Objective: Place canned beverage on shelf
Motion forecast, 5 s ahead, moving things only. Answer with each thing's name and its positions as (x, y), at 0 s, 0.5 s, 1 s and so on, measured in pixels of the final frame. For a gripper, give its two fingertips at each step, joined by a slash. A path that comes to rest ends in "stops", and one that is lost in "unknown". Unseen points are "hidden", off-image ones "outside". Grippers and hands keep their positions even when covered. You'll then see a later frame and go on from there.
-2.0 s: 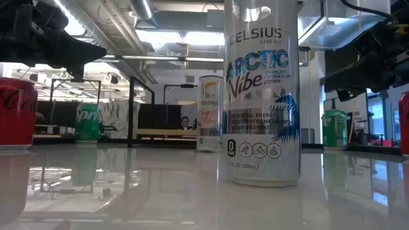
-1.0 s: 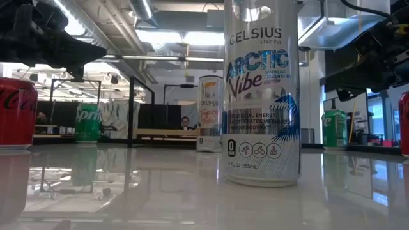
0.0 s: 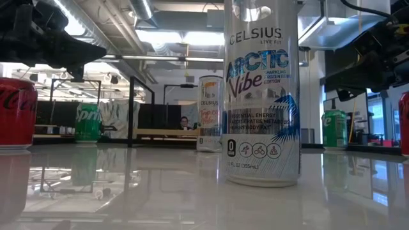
robot's left gripper: (106, 52)/(106, 52) (106, 35)/(106, 35) (105, 12)/(105, 12) (114, 20)/(114, 20) stops
robot's right gripper: (327, 82)/(327, 83) (320, 66)/(320, 66) (302, 38)/(302, 38) (257, 40)/(257, 40) (225, 41)/(227, 47) (211, 55)/(215, 61) (208, 56)/(214, 65) (203, 68)/(211, 76) (203, 71)/(210, 79) (202, 79)/(210, 87) (205, 92)/(213, 97)

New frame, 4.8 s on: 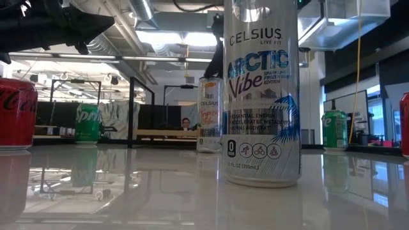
white and orange Celsius can: (210, 114) (211, 115) (211, 115) (215, 103) (222, 88) hidden hidden hidden hidden hidden hidden
robot's right gripper: (205, 89)/(213, 95) (201, 94)/(209, 100) (204, 101)/(210, 103) (207, 75)/(211, 79) (226, 61)/(231, 64) (238, 59)/(244, 62) (244, 68)/(250, 71) (242, 88)/(247, 89) (242, 91)/(247, 93) (245, 88)/(250, 90) (247, 91)/(252, 92)

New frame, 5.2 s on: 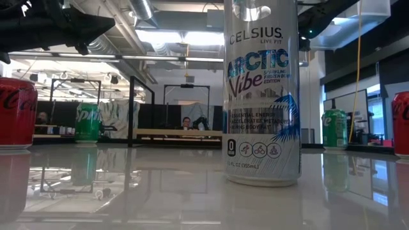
robot's right gripper: (247, 92)/(252, 93) (247, 92)/(253, 94) (252, 89)/(256, 91) (252, 89)/(257, 92) (255, 81)/(261, 83) (283, 52)/(288, 57) (329, 40)/(331, 52) (346, 45)/(346, 60) (351, 68)/(348, 81) (390, 88)/(387, 91) (399, 90)/(396, 94)

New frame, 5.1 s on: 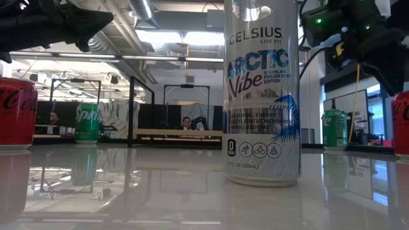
red Coca-Cola can: (408, 125) (408, 125) (389, 119) (367, 116) (351, 119) (339, 121) stops
robot's left gripper: (113, 17)/(113, 17) (113, 17)/(113, 17) (113, 16)/(113, 16) (113, 16)/(113, 16) (112, 13)/(112, 13) (112, 12)/(112, 12) (112, 12)/(112, 12) (112, 11)/(112, 11) (115, 13)/(115, 13) outside outside
robot's right gripper: (399, 91)/(395, 94) outside outside/(407, 102) (369, 87)/(360, 94) (354, 99)/(342, 104) (331, 77)/(320, 88) (327, 43)/(311, 53) (331, 17)/(318, 30) outside outside outside

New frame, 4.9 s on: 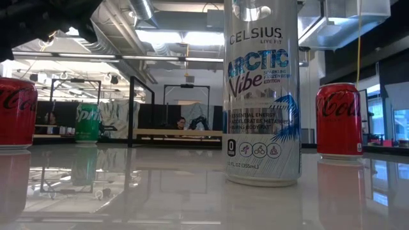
white and yellow Celsius can: hidden hidden hidden hidden hidden hidden hidden hidden (366, 13) (338, 17) (293, 24)
robot's left gripper: outside outside outside outside outside outside outside outside outside (170, 2)/(169, 1) (189, 55)/(190, 47)
robot's right gripper: outside outside outside outside outside outside outside outside outside/(379, 44) (269, 8)/(263, 16) (217, 24)/(215, 33)

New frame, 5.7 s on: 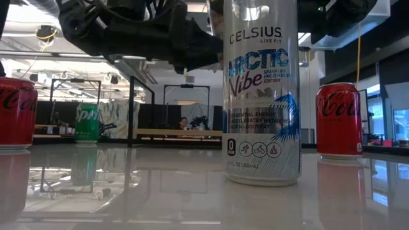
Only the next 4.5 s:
white and yellow Celsius can: (229, 33) (228, 29) (227, 23) (226, 18) (221, 19) (210, 27) (199, 35) (190, 45) (181, 55) (172, 66)
robot's left gripper: (225, 55)/(230, 46) (228, 49)/(233, 40) (226, 47)/(232, 33) (216, 47)/(230, 34) (228, 30)/(236, 7) (232, 28)/(237, 16) (203, 54)/(207, 50) (164, 75)/(165, 74) (162, 85)/(162, 83) (163, 85)/(162, 83)
robot's right gripper: (213, 6)/(210, 18) (212, 4)/(210, 17) (212, 6)/(210, 18) outside/(209, 13) outside outside outside/(233, 15) (242, 34)/(238, 48) (207, 22)/(206, 39) (184, 43)/(188, 56)

